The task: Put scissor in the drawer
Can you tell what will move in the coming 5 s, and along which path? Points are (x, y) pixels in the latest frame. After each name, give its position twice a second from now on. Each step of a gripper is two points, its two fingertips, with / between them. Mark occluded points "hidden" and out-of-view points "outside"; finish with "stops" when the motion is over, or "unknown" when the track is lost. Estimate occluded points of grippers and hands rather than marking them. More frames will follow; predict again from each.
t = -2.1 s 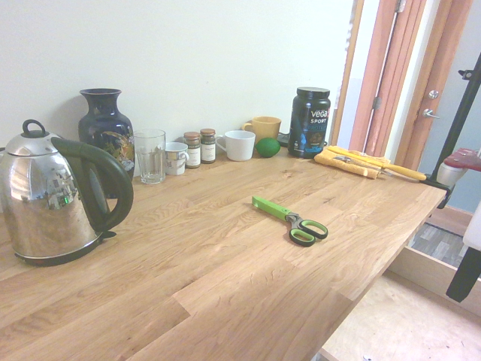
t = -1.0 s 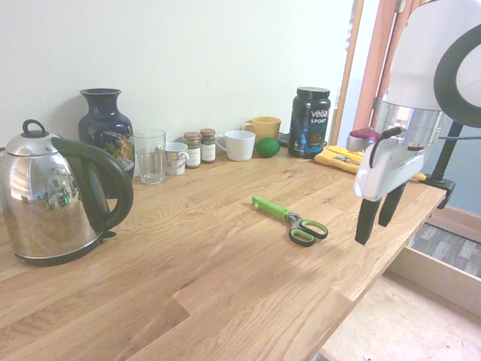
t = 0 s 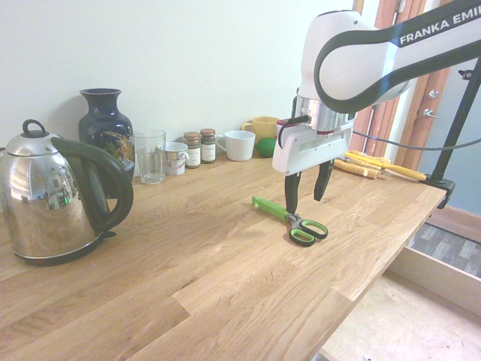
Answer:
green and black scissors: (292, 222) (292, 222) (292, 222) (292, 222) (292, 222) (293, 222) (293, 221) (292, 219) (297, 206) (316, 198) (345, 196)
white gripper with black fingers: (291, 214)/(317, 200) (283, 220)/(310, 208) (283, 231)/(309, 217) (282, 233)/(308, 220) (281, 233)/(308, 220) (288, 230)/(304, 221) (290, 227)/(301, 220) (290, 222)/(300, 217) (295, 207)/(306, 202) (314, 199)/(324, 193) (343, 197)/(354, 191)

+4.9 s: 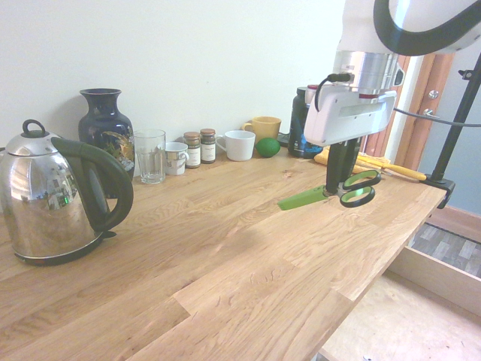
green and black scissors: (333, 193) (394, 209) (439, 228) (474, 256) (478, 295) (470, 321) (448, 337) (427, 347) (415, 343) (410, 341) (405, 340)
white gripper with black fingers: (331, 193)/(342, 188) (392, 210)/(401, 203) (437, 228)/(446, 220) outside (477, 314)/(479, 308) (471, 324)/(477, 317) (450, 341)/(456, 334) (432, 355)/(437, 348) (418, 350)/(424, 344) (411, 343)/(417, 335) (405, 336)/(412, 326)

